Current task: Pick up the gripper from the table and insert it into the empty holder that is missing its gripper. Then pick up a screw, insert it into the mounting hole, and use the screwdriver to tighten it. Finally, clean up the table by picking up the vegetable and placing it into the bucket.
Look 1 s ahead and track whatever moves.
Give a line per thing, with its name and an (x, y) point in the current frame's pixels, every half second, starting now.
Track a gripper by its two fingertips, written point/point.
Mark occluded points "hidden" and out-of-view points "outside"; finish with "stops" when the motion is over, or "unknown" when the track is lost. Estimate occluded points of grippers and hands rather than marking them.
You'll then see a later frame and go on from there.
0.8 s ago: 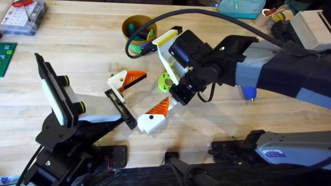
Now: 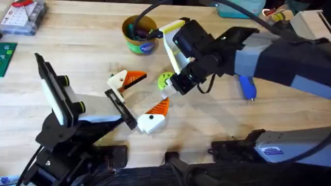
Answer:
right gripper: (175, 89)/(195, 74) (176, 87)/(191, 75) (179, 83)/(186, 78)

